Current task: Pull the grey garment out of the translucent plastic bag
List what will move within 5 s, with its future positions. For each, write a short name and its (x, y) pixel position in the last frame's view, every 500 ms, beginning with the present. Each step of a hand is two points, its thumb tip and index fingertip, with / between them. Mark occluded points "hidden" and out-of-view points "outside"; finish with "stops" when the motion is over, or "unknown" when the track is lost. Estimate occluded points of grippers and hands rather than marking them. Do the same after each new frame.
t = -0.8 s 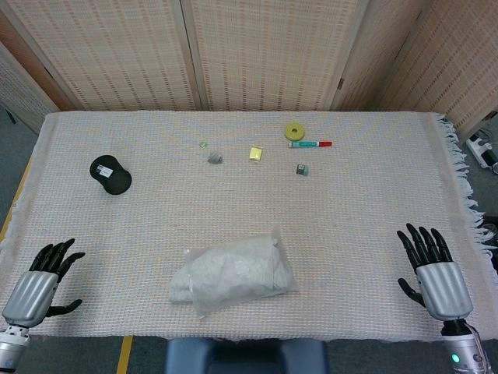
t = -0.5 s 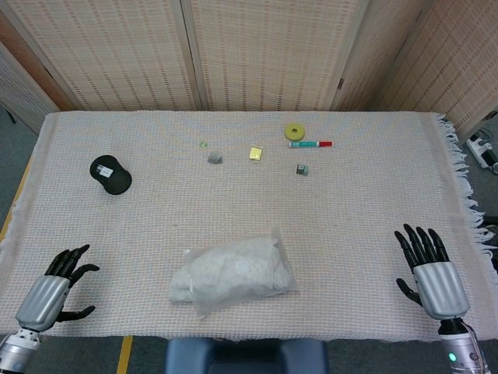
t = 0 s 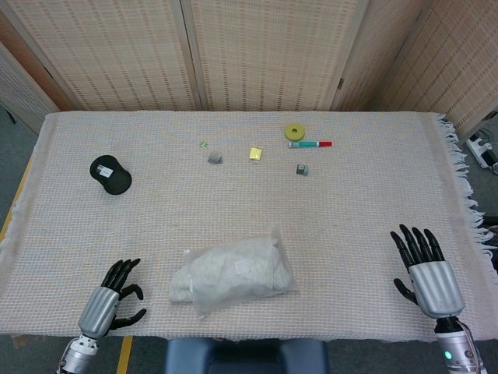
translucent plastic bag: (240, 272) (240, 272) (240, 272) (240, 272) (240, 271) (240, 272) (238, 272) (237, 272) (237, 271) (239, 270) (268, 256)
left robot hand: (146, 310)/(142, 298) (171, 310)/(169, 297) (189, 306)/(187, 294) (191, 302)/(189, 294) (191, 303)/(190, 298) (191, 305)/(189, 300) (189, 300)/(187, 295) (188, 298)/(186, 293) (188, 297)/(186, 293) (185, 295)/(184, 291) (159, 273)/(157, 270)
right robot hand: (395, 280)/(391, 232) (393, 282)/(388, 235) (392, 283)/(386, 236) (390, 285)/(383, 239) (370, 290)/(363, 252) (325, 295)/(322, 280) (303, 295)/(303, 284) (293, 296)/(294, 287) (289, 291)/(291, 285) (293, 288)/(293, 284) (326, 259)/(328, 256)

